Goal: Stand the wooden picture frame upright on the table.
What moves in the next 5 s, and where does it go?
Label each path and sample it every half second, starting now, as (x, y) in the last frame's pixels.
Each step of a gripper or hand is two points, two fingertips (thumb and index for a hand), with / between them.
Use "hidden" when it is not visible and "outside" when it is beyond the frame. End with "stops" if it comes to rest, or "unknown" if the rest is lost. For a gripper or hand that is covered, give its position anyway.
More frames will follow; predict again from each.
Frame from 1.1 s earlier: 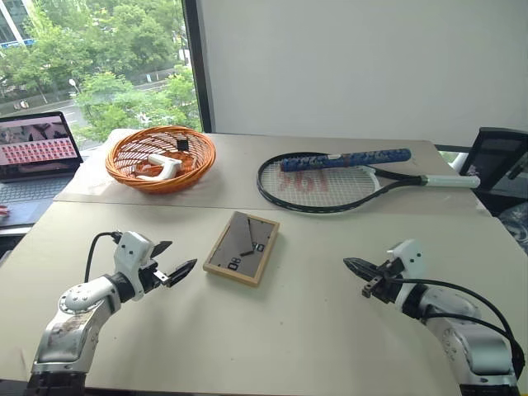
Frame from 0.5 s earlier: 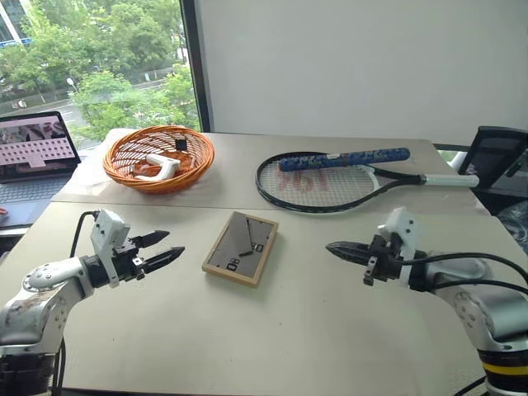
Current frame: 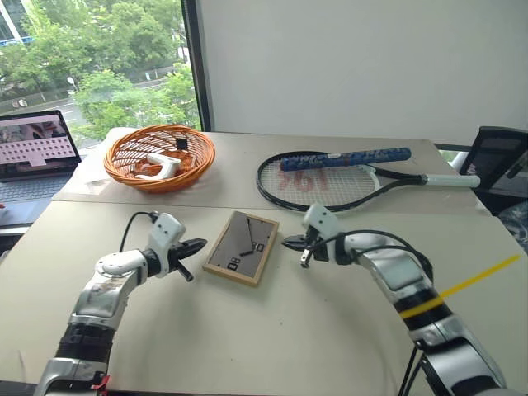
wooden picture frame: (242, 248) (249, 259) (256, 274) (258, 274) (261, 273) (264, 271) (265, 265) (269, 255) (276, 241) (277, 233) (265, 231)
left gripper: (207, 242)/(205, 240) (221, 262)/(219, 260) (214, 271)/(212, 268) (208, 263)/(205, 263) (235, 277)/(229, 278) (262, 290)/(253, 294) (260, 280)/(253, 284) (256, 269)/(251, 271) (262, 256)/(256, 259) (262, 247)/(256, 251) (249, 243)/(245, 247)
right gripper: (281, 243)/(284, 240) (278, 254)/(279, 251) (300, 266)/(302, 263) (321, 269)/(323, 266) (307, 276)/(308, 273) (293, 283)/(293, 280) (304, 262)/(306, 259) (309, 241)/(313, 235) (277, 243)/(289, 220) (278, 254)/(296, 219) (313, 241)/(321, 208)
human hand: (0, 212)/(5, 206) (1, 212)/(11, 207) (4, 214)/(18, 206) (5, 214)/(20, 200) outside outside outside outside outside outside outside

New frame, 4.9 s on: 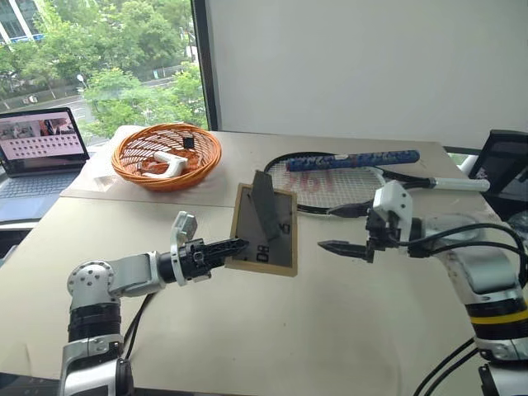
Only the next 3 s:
wooden picture frame: (264, 229) (268, 236) (271, 241) (280, 200) (275, 215) (271, 233) (271, 234)
left gripper: (249, 243)/(245, 247) (251, 245)/(247, 249) (255, 252)/(251, 256) (210, 254)/(200, 253) (217, 263)/(202, 254) (216, 271)/(201, 259) (216, 271)/(202, 258)
right gripper: (318, 243)/(327, 211) (295, 232)/(298, 193) (290, 225)/(286, 210) (285, 212)/(289, 205) (278, 240)/(285, 235) (273, 259)/(280, 255) (283, 262)/(297, 250)

